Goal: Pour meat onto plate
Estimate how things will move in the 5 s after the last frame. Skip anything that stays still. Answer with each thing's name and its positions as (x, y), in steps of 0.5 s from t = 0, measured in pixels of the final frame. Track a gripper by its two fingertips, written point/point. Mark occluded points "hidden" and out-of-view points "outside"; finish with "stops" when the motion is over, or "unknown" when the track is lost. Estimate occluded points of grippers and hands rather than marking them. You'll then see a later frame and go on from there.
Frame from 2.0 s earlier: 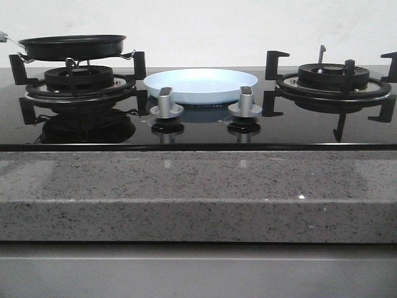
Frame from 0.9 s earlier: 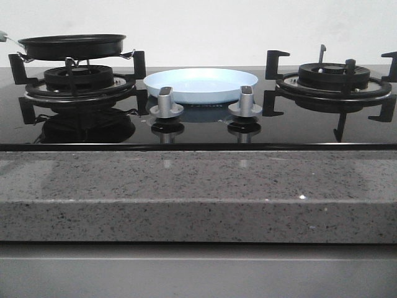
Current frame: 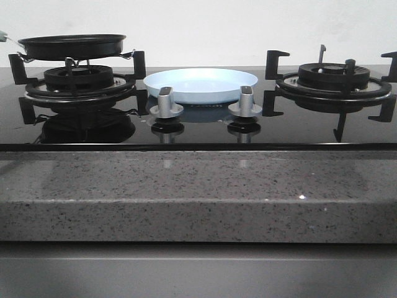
light blue plate: (201, 86) (201, 86) (201, 86) (201, 86) (201, 86) (201, 86) (201, 86) (198, 90) (199, 67) (204, 49) (206, 81)
robot's right gripper: outside outside outside (345, 61)/(381, 64) (284, 72)/(311, 78) (258, 88)/(281, 92) (253, 106)/(275, 108) (259, 109)/(262, 109) (260, 75)/(262, 75) (279, 56)/(281, 57) (289, 91)/(290, 91)

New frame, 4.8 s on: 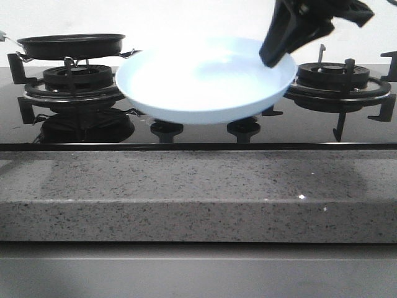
black frying pan: (72, 47) (72, 47) (72, 47) (72, 47) (72, 47) (74, 42) (88, 34) (120, 22) (151, 9) (184, 1) (184, 0)
brown meat pieces: hidden hidden hidden hidden hidden hidden (87, 34) (122, 25) (157, 15) (190, 23) (201, 83)
robot's left gripper: outside outside outside outside/(2, 22) (7, 68)/(27, 41) (22, 48)/(27, 39) outside outside outside outside outside

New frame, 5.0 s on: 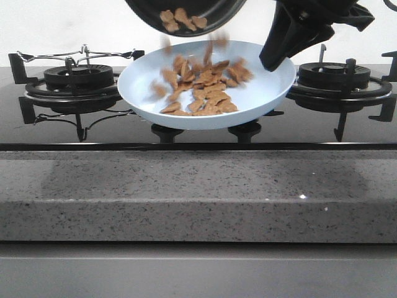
light blue plate: (207, 85) (207, 85) (207, 86) (207, 86) (207, 86) (207, 86) (207, 86) (207, 86) (207, 86) (207, 86) (207, 61)
black frying pan: (184, 0) (156, 2) (128, 4) (98, 10) (74, 17) (76, 27) (77, 38) (79, 47) stops
brown meat pieces: (201, 85) (201, 89) (202, 94) (202, 93) (202, 93) (202, 93) (202, 94) (202, 94) (202, 94) (202, 94) (202, 68)
robot's left gripper: outside outside outside outside outside (20, 5)/outside (21, 43)/(23, 35) (18, 61)/(27, 27) outside outside outside
robot's right gripper: (288, 91)/(290, 91) (288, 91)/(290, 91) (288, 91)/(290, 91) (288, 91)/(290, 91) (288, 91)/(290, 91) (288, 91)/(290, 91) (288, 91)/(290, 91) (288, 91)/(290, 91) (288, 91)/(290, 91) (288, 91)/(290, 91) (287, 81)/(288, 82)

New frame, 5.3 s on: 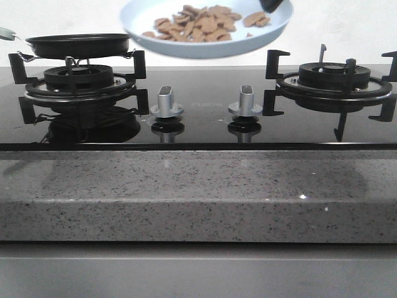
light blue plate: (207, 21) (207, 43) (205, 81) (204, 90) stops
brown meat pieces: (202, 26) (204, 46) (203, 85) (202, 91) stops
robot's right gripper: (290, 33)/(291, 34) (270, 57)/(272, 57) (265, 91)/(267, 92) (255, 94)/(274, 99) (279, 24)/(302, 33) outside outside outside outside outside outside

